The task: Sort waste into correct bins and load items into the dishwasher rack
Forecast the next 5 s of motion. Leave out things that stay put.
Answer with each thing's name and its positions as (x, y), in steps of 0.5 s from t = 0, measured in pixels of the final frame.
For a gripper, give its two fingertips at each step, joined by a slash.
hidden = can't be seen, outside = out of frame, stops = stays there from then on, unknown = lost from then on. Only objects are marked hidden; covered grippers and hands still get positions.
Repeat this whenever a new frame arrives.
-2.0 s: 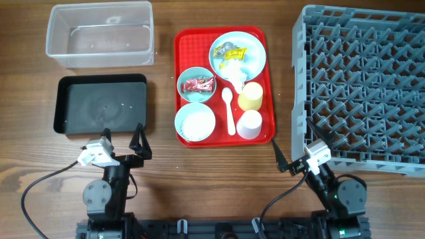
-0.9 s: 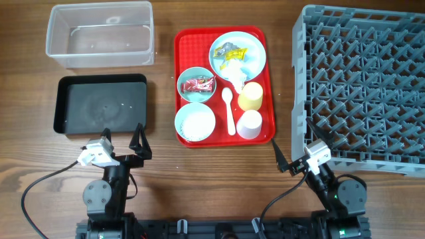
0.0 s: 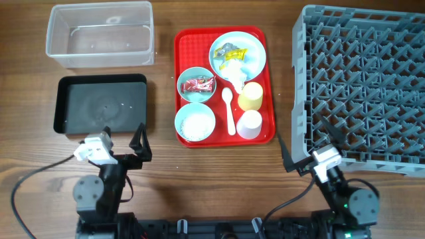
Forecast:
light blue bowl: (195, 122) (195, 122) (195, 122) (195, 122) (193, 119) (183, 114) (172, 110) (161, 105) (111, 96) (112, 90) (116, 79)
white rice: (196, 125) (196, 125) (196, 125) (196, 125) (193, 123) (182, 119) (171, 114) (159, 109) (106, 104) (106, 104) (111, 107)
robot's left gripper: (110, 127)/(142, 124) (122, 75)/(158, 75) (183, 89)/(213, 95) (203, 120)/(218, 125) (212, 121)/(212, 121) (202, 124)/(215, 125) (207, 126)/(207, 126) (181, 98)/(181, 98) (118, 83)/(118, 83) (116, 82)/(116, 82) (114, 69)/(114, 69)
robot's right gripper: (278, 133)/(316, 113) (272, 83)/(306, 61) (291, 74)/(323, 70) (310, 77)/(337, 79) (309, 80)/(334, 83) stops

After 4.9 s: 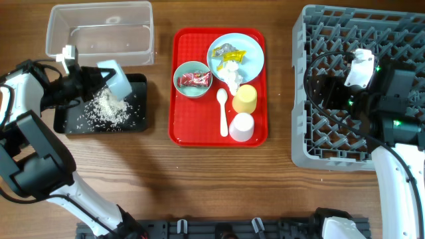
light blue bowl: (116, 79) (114, 77) (104, 80) (177, 101) (197, 116) stops
red wrapper: (195, 79) (195, 79) (195, 79) (195, 79) (195, 79) (194, 80) (193, 81) (177, 78) (115, 57) (78, 44) (78, 45)
robot's left gripper: (115, 71)/(115, 71) (108, 67)/(108, 67) (98, 70)/(97, 70) (195, 104)/(195, 104) (212, 120)/(216, 122) (203, 88)/(230, 97) (186, 77)/(200, 79) (193, 69)/(193, 69) (105, 32)/(118, 28) (160, 17)/(191, 22) (210, 54)/(232, 64)

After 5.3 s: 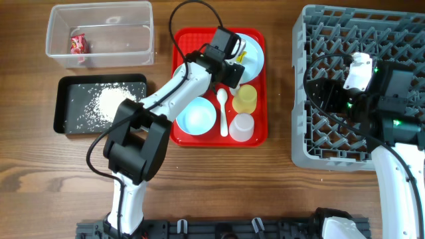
crumpled white napkin: (231, 76) (231, 76) (192, 67) (154, 59) (123, 52) stops
yellow and silver wrapper: (228, 55) hidden hidden hidden (230, 58) (231, 57) (221, 41) (201, 11) hidden hidden hidden
robot's left gripper: (221, 66)/(238, 74) (229, 74)/(233, 76) (229, 54)/(230, 54) (146, 25)/(146, 25) (110, 28)/(140, 23) (214, 48)/(240, 59) (231, 62)/(231, 62) (164, 17)/(165, 17) (99, 35)/(129, 28) (87, 56)/(121, 43) (91, 71)/(125, 58)
robot's right gripper: (309, 84)/(334, 87) (309, 84)/(334, 87) (309, 84)/(334, 87) (309, 84)/(334, 87) (308, 84)/(332, 88) (307, 85)/(332, 88) (307, 85)/(332, 88) (307, 85)/(332, 88) (307, 85)/(332, 88) (301, 81)/(331, 83) (253, 92)/(288, 86)

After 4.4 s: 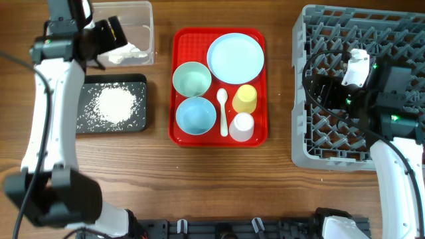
yellow cup: (245, 99) (245, 99) (245, 99) (245, 99) (245, 100) (275, 91) (312, 79) (365, 104) (396, 141) (396, 147) hidden
robot's left gripper: (87, 43)/(121, 32) (91, 72)/(125, 60) (86, 72)/(123, 59) stops
robot's right gripper: (303, 80)/(333, 83) (262, 85)/(297, 79) (234, 94)/(267, 87) (232, 88)/(262, 82) (232, 98)/(258, 92) (236, 98)/(255, 94) (248, 85)/(269, 81) (387, 81)/(413, 93) (410, 127)/outside (400, 115)/outside (224, 110)/(256, 105)

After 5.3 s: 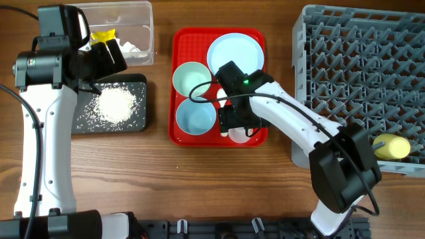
pale pink cup: (241, 128) (241, 128) (244, 123) (249, 111) (377, 103) (415, 118) (413, 127) (411, 130) stops
mint green bowl: (193, 79) (193, 79) (193, 79) (193, 79) (193, 79) (193, 79) (193, 79) (193, 79) (195, 80) (235, 44) (360, 25)
robot's right gripper: (227, 128)/(256, 124) (232, 130)/(252, 128) (230, 122)/(256, 119) (239, 115)/(259, 113) (386, 75)/(408, 89) (422, 107)/outside (413, 91)/outside (225, 64)/(252, 63) (207, 84)/(213, 83) (262, 42)/(263, 42) (371, 20)/(371, 20)

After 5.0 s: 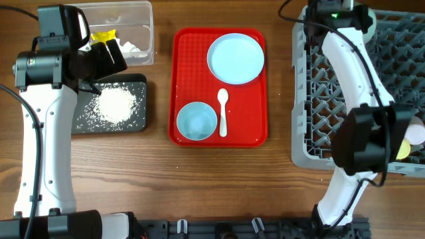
light blue bowl: (197, 121) (197, 121) (197, 121) (197, 121) (197, 121) (197, 121) (202, 126) (324, 88) (351, 98) (353, 97) (355, 96)
mint green bowl: (360, 25) (348, 40) (350, 41) hidden (319, 61) (318, 62) (317, 62) hidden (317, 62) hidden hidden
robot's right gripper: (371, 20)/(371, 20) (358, 42)/(358, 42) (362, 37)/(362, 37) (333, 46)/(342, 41) (296, 68)/(320, 52) (210, 103)/(227, 97) (220, 125)/(220, 125) (344, 84)/(344, 84) (373, 95)/(373, 95) (364, 95)/(364, 95) (366, 102)/(366, 102)

